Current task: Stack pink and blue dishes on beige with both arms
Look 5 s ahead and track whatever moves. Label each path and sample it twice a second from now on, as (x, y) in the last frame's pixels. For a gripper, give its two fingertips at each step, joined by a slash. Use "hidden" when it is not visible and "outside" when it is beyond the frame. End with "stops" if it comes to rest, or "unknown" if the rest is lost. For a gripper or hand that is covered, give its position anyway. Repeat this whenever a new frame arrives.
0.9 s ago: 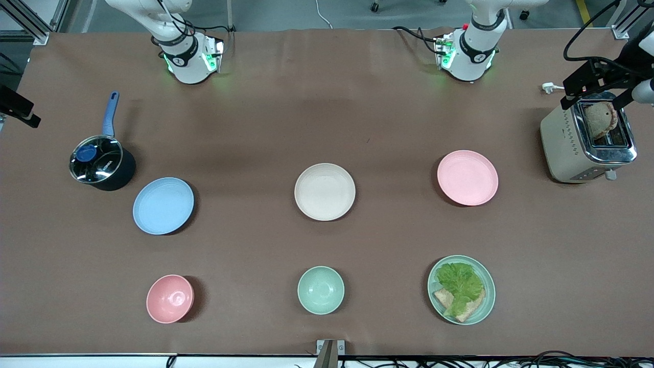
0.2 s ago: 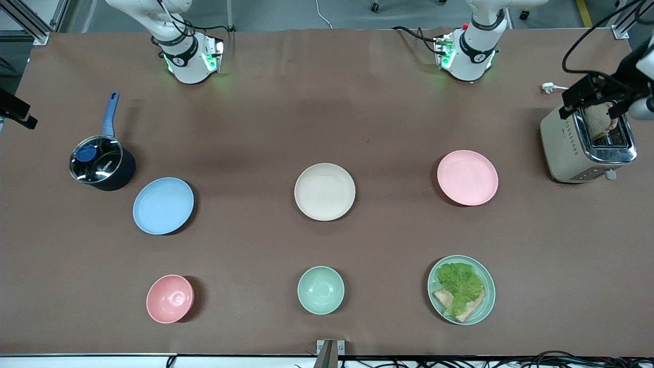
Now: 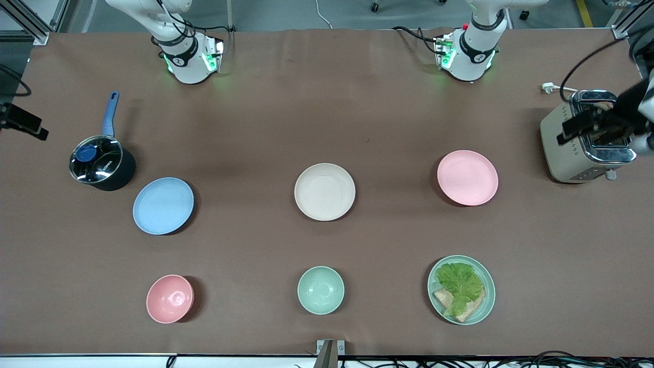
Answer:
pink plate: (467, 178) (467, 178) (467, 178) (467, 178) (466, 183) (416, 176) (374, 181) (334, 186) (327, 189) stops
blue plate: (163, 205) (163, 205) (163, 205) (163, 205) (164, 206) (142, 206) (177, 203) (218, 201) (267, 189) (302, 181) (319, 178)
robot's left gripper: (561, 139)/(600, 139) (523, 180)/(551, 183) (494, 181)/(516, 188) (487, 181)/(497, 184) (492, 186)/(493, 187) (447, 181)/(448, 181) (377, 174)/(378, 174) (358, 180)/(359, 180) (345, 183)/(360, 182) (409, 189)/(441, 189) (504, 175)/(544, 176)
robot's right gripper: (1, 131)/(44, 136) (51, 180)/(79, 181) (107, 208)/(125, 205) (132, 209)/(144, 207) (143, 205)/(145, 204) (116, 205)/(118, 205) (116, 207)/(117, 208) (186, 196)/(187, 196) (250, 176)/(252, 176) (278, 175)/(280, 175) (295, 174)/(297, 174)

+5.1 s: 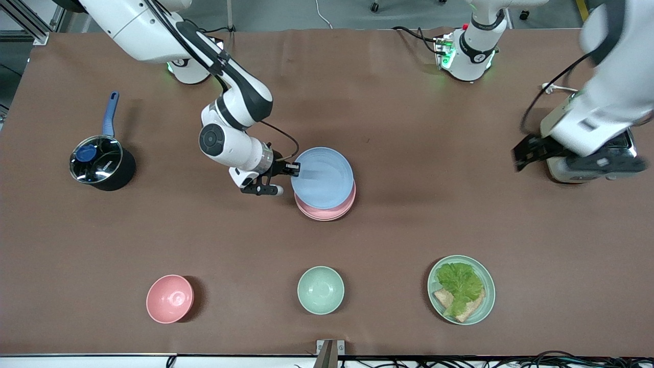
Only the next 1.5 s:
robot's left gripper: (519, 168)/(560, 169) (590, 132)/(637, 133) (604, 112)/(653, 113) (599, 113)/(646, 113)
robot's right gripper: (296, 174)/(297, 174) (291, 176)/(302, 176) (202, 170)/(236, 171) (56, 155)/(95, 165)

